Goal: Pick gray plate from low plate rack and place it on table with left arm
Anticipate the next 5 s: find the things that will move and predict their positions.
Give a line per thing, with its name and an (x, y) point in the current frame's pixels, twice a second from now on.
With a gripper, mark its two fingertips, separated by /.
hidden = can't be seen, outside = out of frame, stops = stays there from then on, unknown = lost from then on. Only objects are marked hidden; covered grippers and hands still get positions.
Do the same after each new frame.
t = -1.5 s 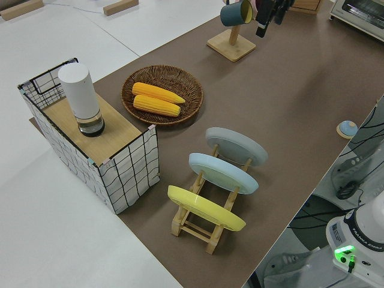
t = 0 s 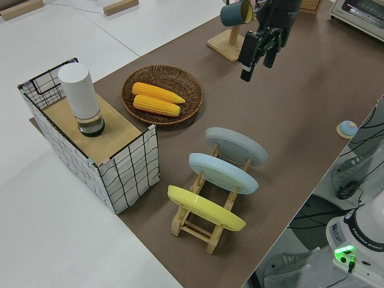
gray plate: (236, 147) (236, 147) (236, 147) (236, 147) (237, 146) (237, 145) (240, 141) (247, 128) (255, 116) (266, 102) (281, 86)
robot's left gripper: (265, 68)/(245, 81) (257, 88)/(237, 102) (250, 106)/(231, 121) (244, 121)/(225, 137) (242, 131)/(224, 147) (237, 138)/(227, 148) (233, 142)/(231, 144) (235, 140)/(234, 142) (244, 121)/(242, 123) (261, 95)/(259, 97) (276, 81)/(274, 83)

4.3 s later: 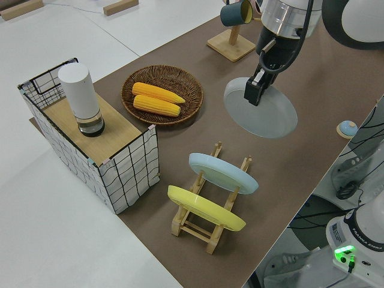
gray plate: (260, 107) (276, 91) (291, 77) (298, 80) (297, 88) (292, 96) hidden hidden hidden hidden (269, 130)
robot's left gripper: (254, 103)/(253, 105) (271, 85)/(270, 87) (284, 73)/(282, 76) (291, 76)/(289, 79) (286, 92)/(284, 95) (282, 104)/(280, 107) (278, 113)/(277, 116) (275, 121)/(273, 124) (269, 126)/(267, 128) (269, 125)/(267, 127) (271, 119)/(261, 132)

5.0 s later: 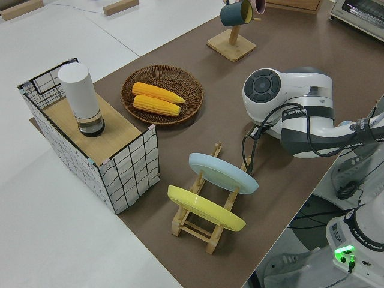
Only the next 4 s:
robot's left gripper: (271, 119)/(261, 132) (270, 112)/(253, 134) (262, 97)/(243, 119) (267, 46)/(249, 69) (270, 40)/(252, 57) (268, 38)/(251, 55) (264, 41)/(247, 55) (258, 53)/(240, 67) (258, 53)/(239, 68)

